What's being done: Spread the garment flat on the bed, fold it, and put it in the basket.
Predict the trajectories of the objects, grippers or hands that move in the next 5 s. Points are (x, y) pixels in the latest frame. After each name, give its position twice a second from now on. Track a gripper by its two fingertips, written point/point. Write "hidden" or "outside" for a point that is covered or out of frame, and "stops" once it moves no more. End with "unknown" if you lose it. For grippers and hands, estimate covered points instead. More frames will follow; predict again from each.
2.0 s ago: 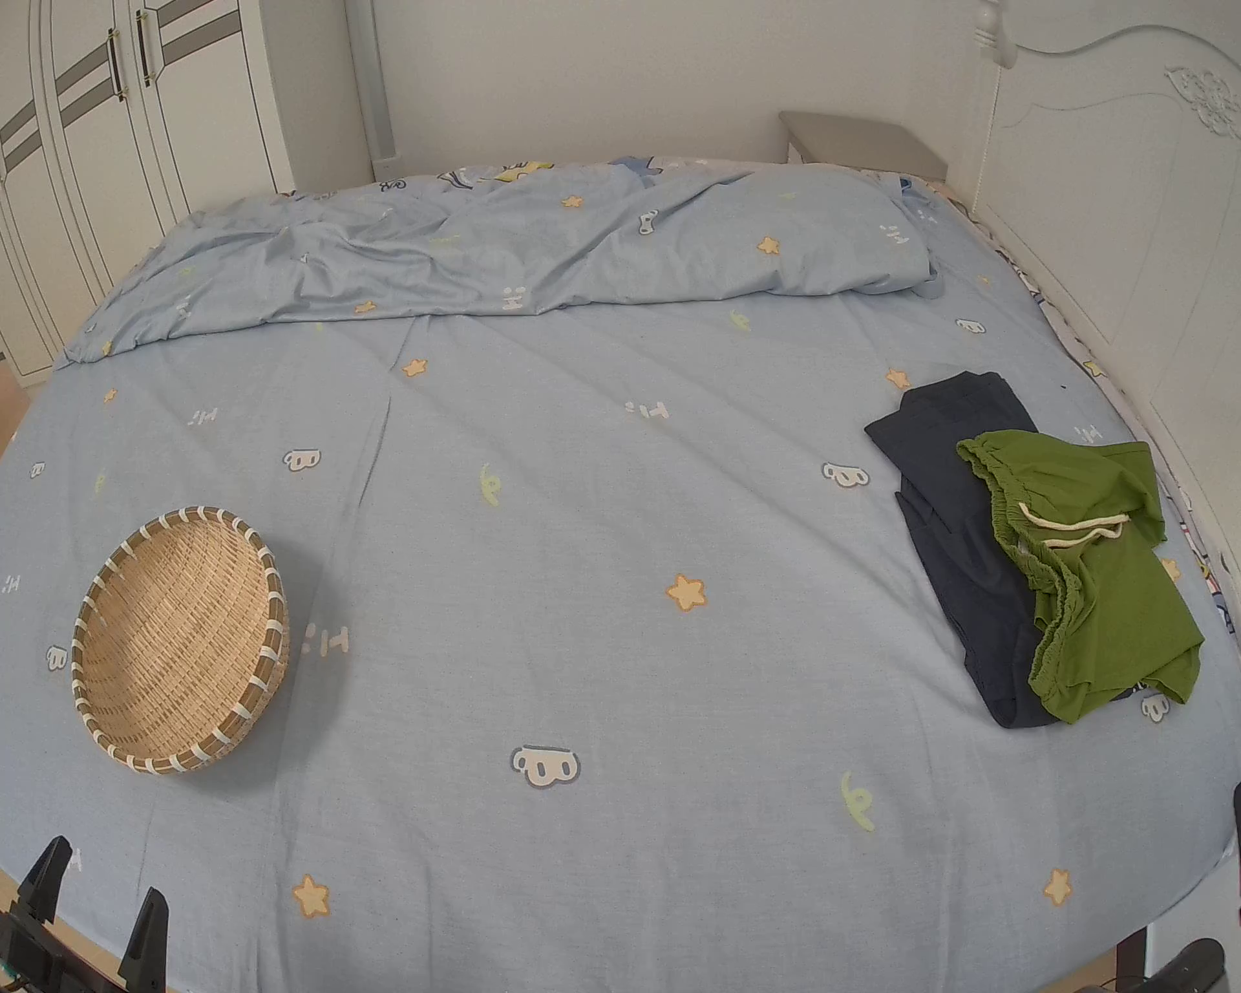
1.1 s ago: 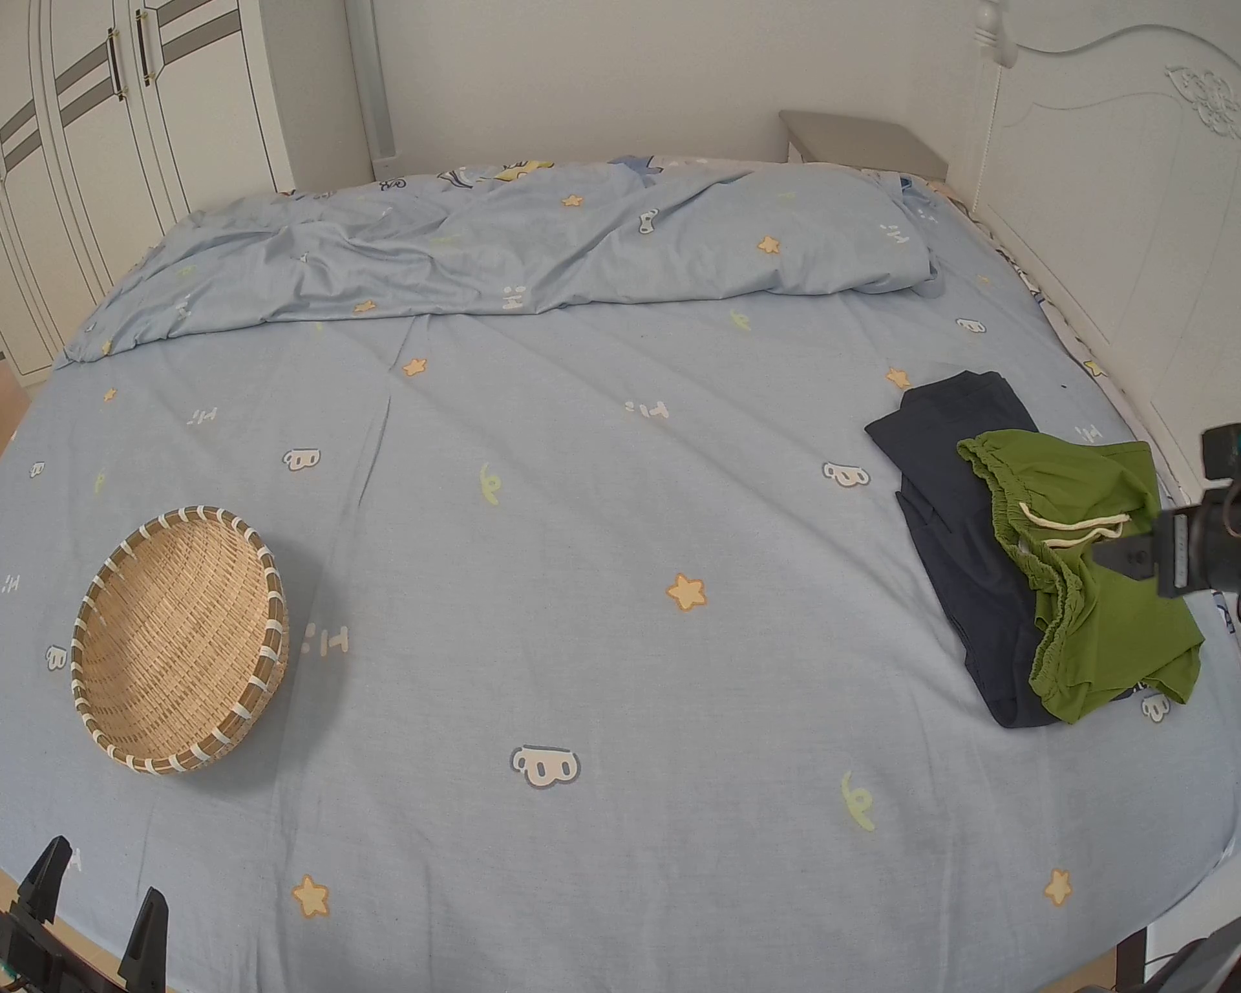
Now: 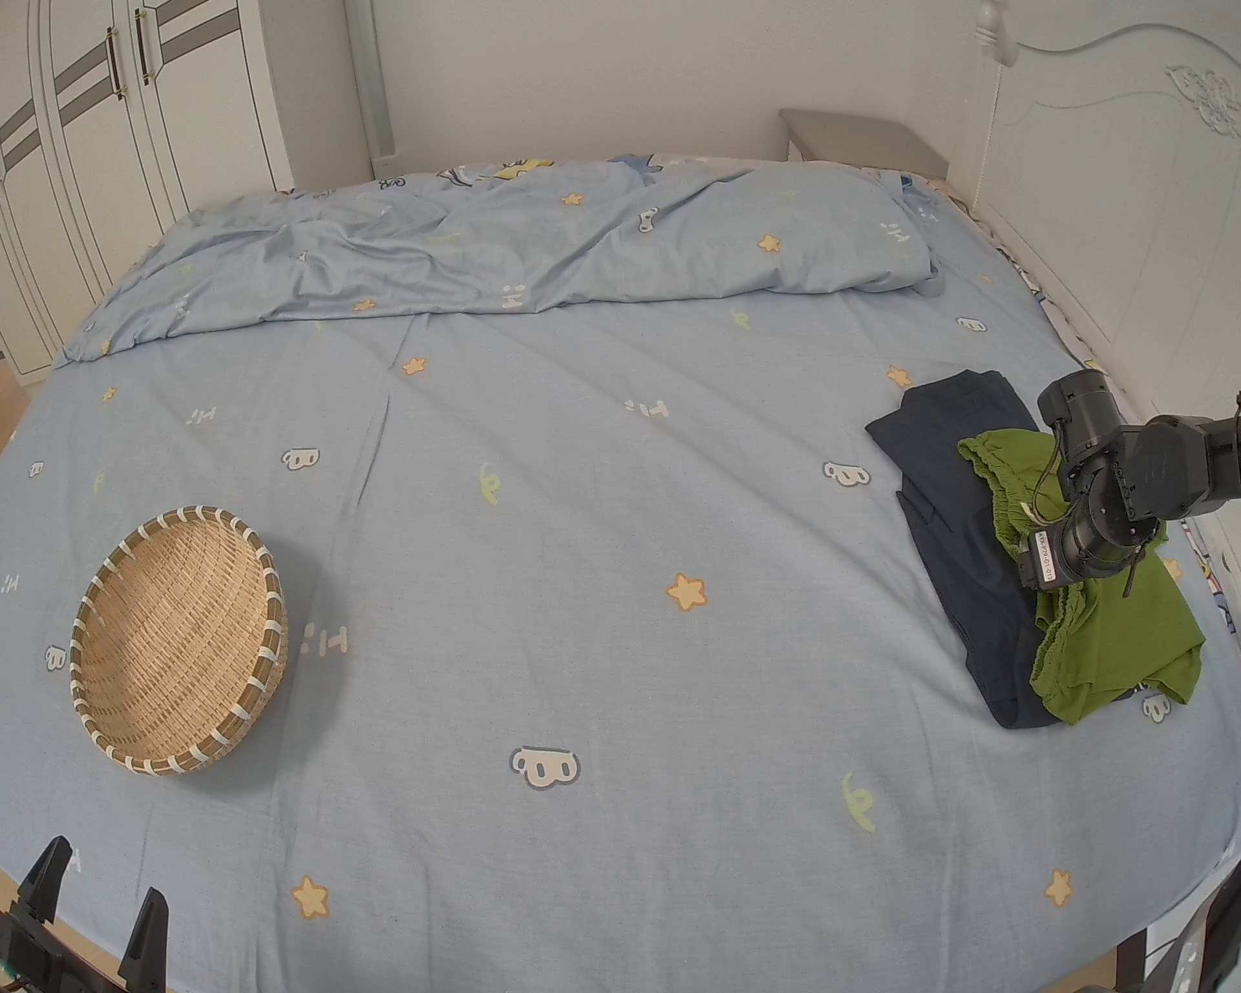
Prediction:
green drawstring shorts: (1090, 568) (1087, 570) (1086, 567) (1078, 551) (1002, 557) (872, 609) (748, 649) (727, 663) (705, 677) (688, 689) (688, 689)
robot's left gripper: (61, 833)/(150, 887) (61, 833)/(150, 887) (61, 833)/(150, 887) (61, 833)/(150, 887) (61, 833)/(150, 887) (61, 833)/(150, 886) (61, 833)/(150, 886) (62, 833)/(152, 888) (23, 804)/(98, 863) (100, 754)/(121, 805) (306, 873)/(350, 888)
robot's right gripper: (1023, 578)/(1104, 551) (1028, 584)/(1081, 565) (1047, 570)/(1056, 567) (1041, 499)/(1051, 496) (915, 448)/(926, 450) (669, 475)/(684, 480) (475, 550)/(493, 554) (389, 616)/(533, 630) (466, 629)/(607, 642) (736, 673)/(841, 682) (888, 621)/(963, 644)

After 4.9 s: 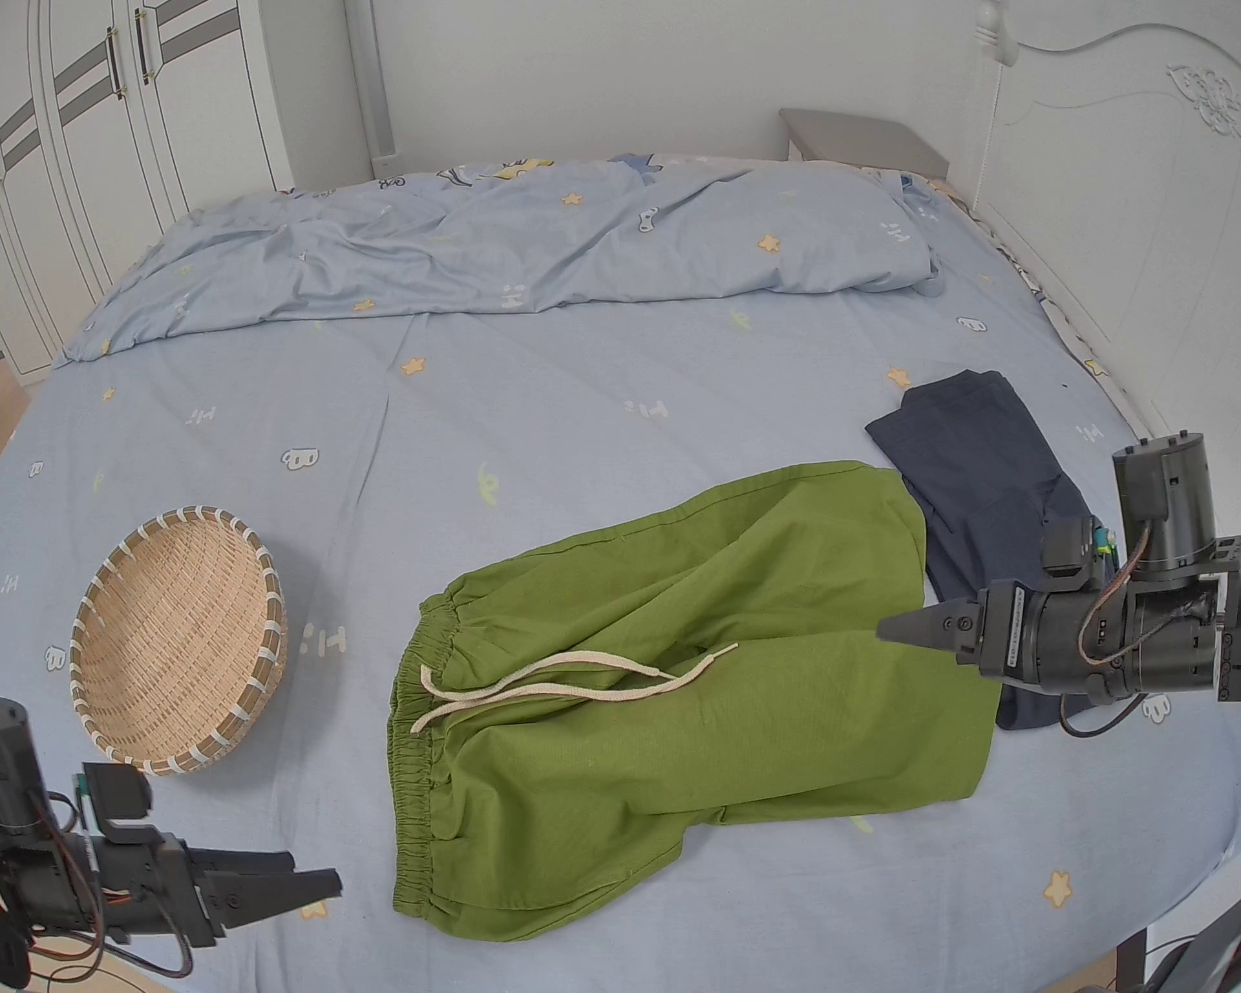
robot's left gripper: (285, 849)/(326, 871) (356, 885)/(404, 886) (400, 898)/(449, 891) (430, 875)/(451, 869) (393, 859)/(396, 856) (339, 822)/(342, 818) (318, 810)/(321, 806) stops
robot's right gripper: (873, 630)/(951, 651) (915, 603)/(985, 628) (929, 593)/(996, 619) (930, 594)/(997, 620) (931, 640)/(998, 661) (958, 804)/(1015, 799) (943, 836)/(994, 829) (910, 821)/(954, 816) (888, 798)/(929, 792) (885, 796)/(921, 793) (906, 794)/(909, 794)

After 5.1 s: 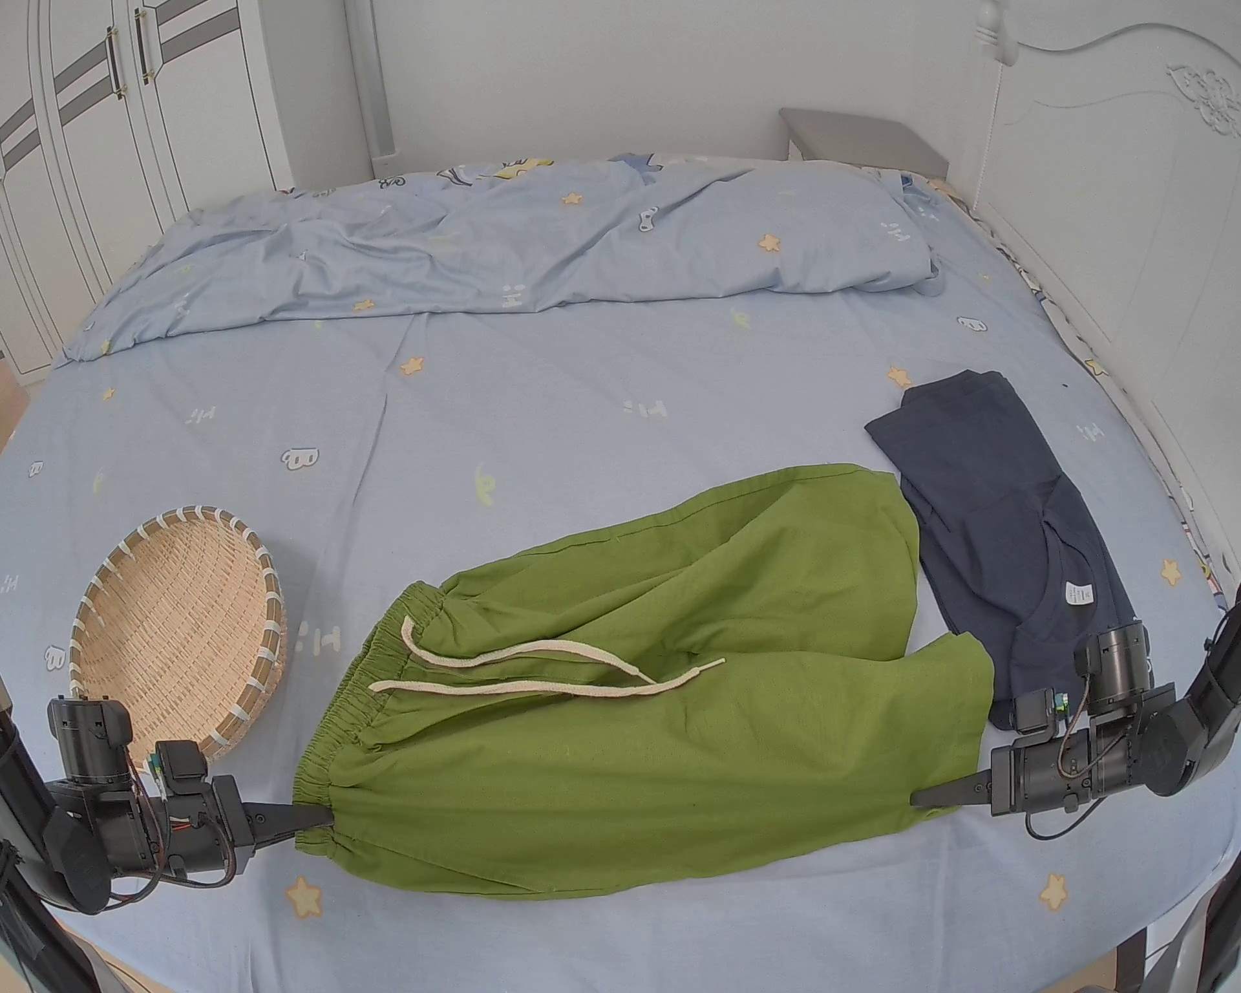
green drawstring shorts: (669, 696) (677, 723) (669, 743) (658, 755) stops
robot's left gripper: (318, 809)/(321, 806) (319, 845)/(321, 841) (308, 889)/(312, 889) (294, 895)/(299, 895) (293, 902)/(299, 902) (277, 901)/(326, 901) (259, 832)/(300, 807) (292, 589)/(330, 523) (381, 532)/(433, 475) (389, 577)/(442, 530) (413, 597)/(441, 578)
robot's right gripper: (909, 797)/(911, 797) (945, 863)/(948, 863) (950, 894)/(953, 893) (933, 920)/(936, 918) (925, 932)/(929, 931) (907, 933)/(954, 912) (945, 842)/(990, 831) (976, 574)/(1017, 580) (900, 476)/(947, 490) (873, 504)/(922, 517) (870, 507)/(919, 520)

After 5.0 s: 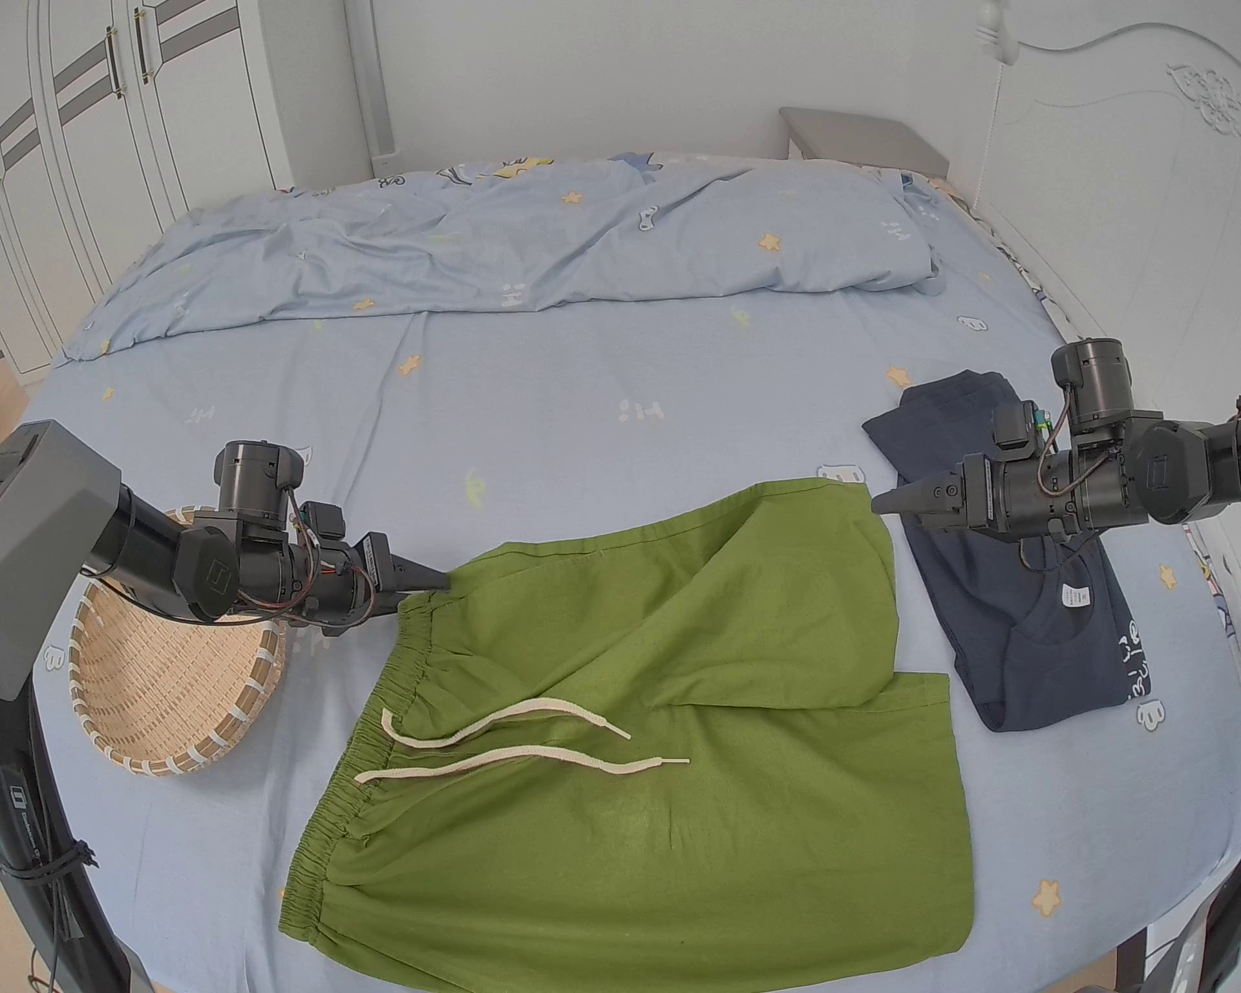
green drawstring shorts: (652, 758) (646, 751) (630, 727) (629, 725) (629, 723) (628, 721) (629, 718) (633, 710) (636, 694) stops
robot's left gripper: (413, 597)/(441, 578) (407, 563)/(413, 558) (354, 505)/(360, 499) (349, 496)/(355, 491) (355, 485)/(361, 480) (354, 484)/(361, 479) (353, 481)/(360, 475) (354, 478)/(360, 473) (356, 461)/(362, 456) (346, 468)/(353, 462) (335, 489)/(380, 451)
robot's right gripper: (870, 507)/(919, 520) (870, 507)/(918, 519) (869, 503)/(917, 516) (850, 455)/(898, 470) (806, 480)/(853, 492) (783, 489)/(830, 507) (804, 491)/(820, 498) (829, 469)/(833, 472) (838, 433)/(843, 435) (838, 426)/(844, 427) (810, 426)/(857, 439)

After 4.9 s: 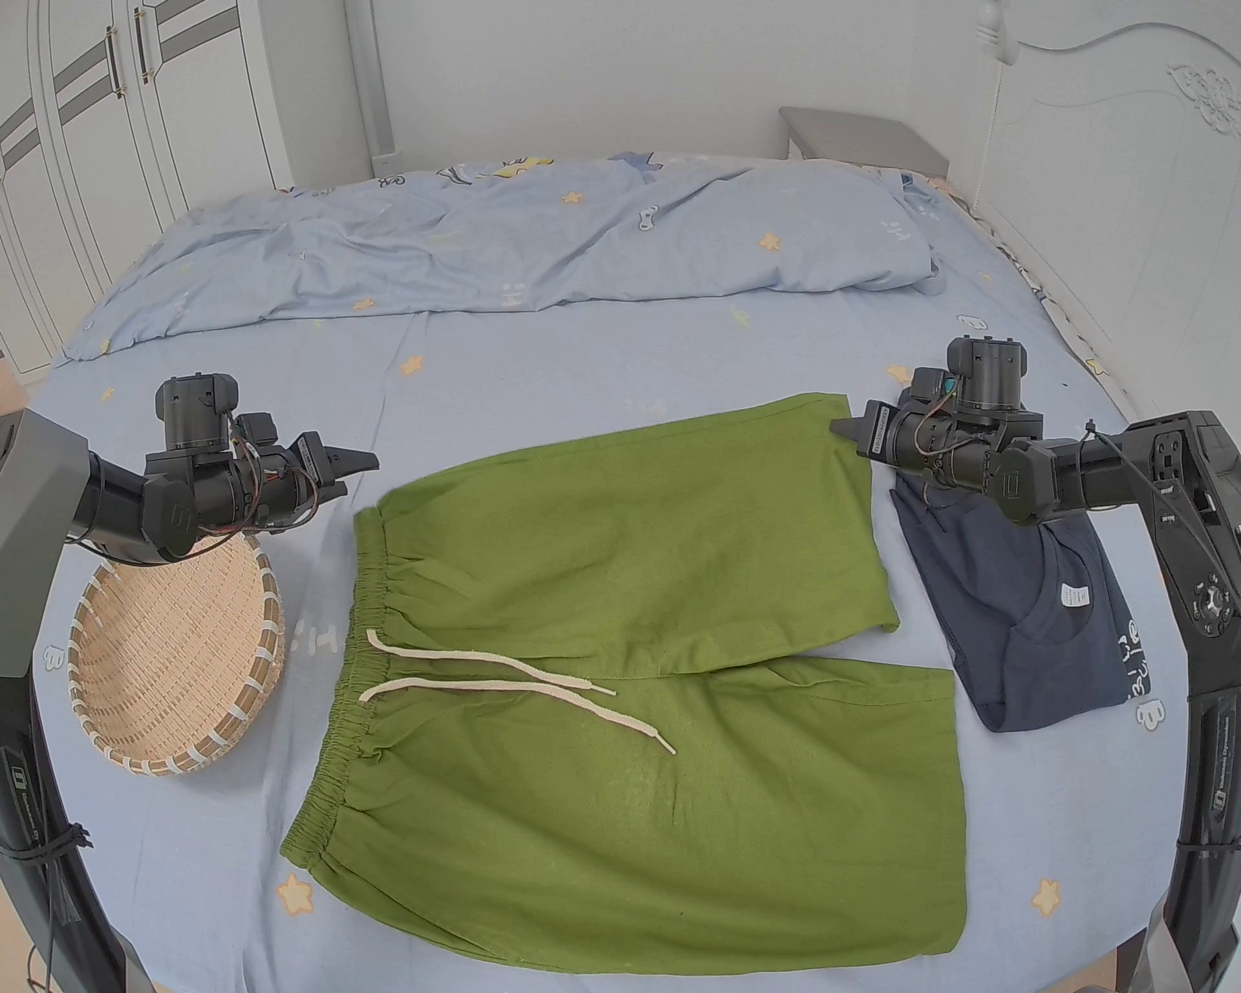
robot's left gripper: (340, 483)/(370, 457) (336, 484)/(388, 442) (370, 499)/(428, 455) (404, 535)/(463, 495) (409, 550)/(467, 510) (408, 549)/(466, 509) (411, 550)/(469, 511) (409, 551)/(467, 511) (403, 540)/(461, 499) (390, 521)/(447, 478) (387, 516)/(444, 473)
robot's right gripper: (827, 427)/(849, 434) (819, 416)/(879, 436) (859, 518)/(917, 544) (807, 635)/(863, 653) (765, 659)/(822, 675) (800, 584)/(852, 617) (818, 564)/(871, 603) (873, 512)/(920, 562) (912, 441)/(950, 497) (783, 539)/(836, 575) (799, 571)/(851, 609)

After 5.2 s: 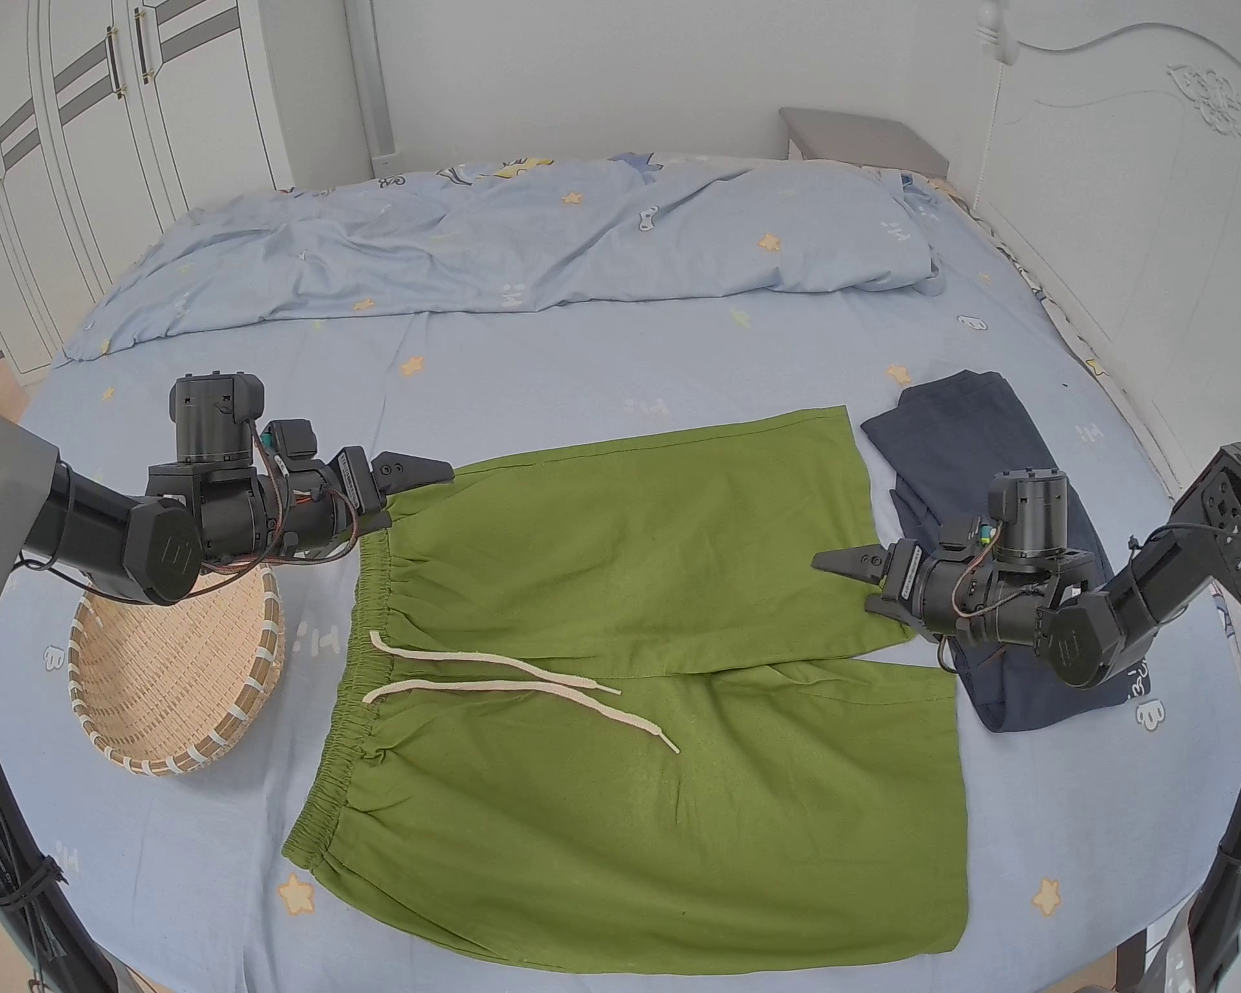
robot's left gripper: (384, 511)/(442, 468) (365, 556)/(423, 509) (302, 764)/(356, 730) (262, 858)/(316, 835) (308, 836)/(332, 822) (318, 849)/(323, 845) (311, 838)/(317, 834) (311, 834)/(316, 831) (311, 824)/(316, 821) stops
robot's right gripper: (814, 562)/(865, 601) (879, 504)/(925, 551) (936, 574)/(981, 615) (956, 611)/(999, 641) (957, 610)/(1000, 639) (963, 666)/(1008, 692) (974, 901)/(1027, 883) (936, 940)/(991, 909) (903, 936)/(958, 909) (872, 965)/(920, 940) (872, 963)/(918, 944)

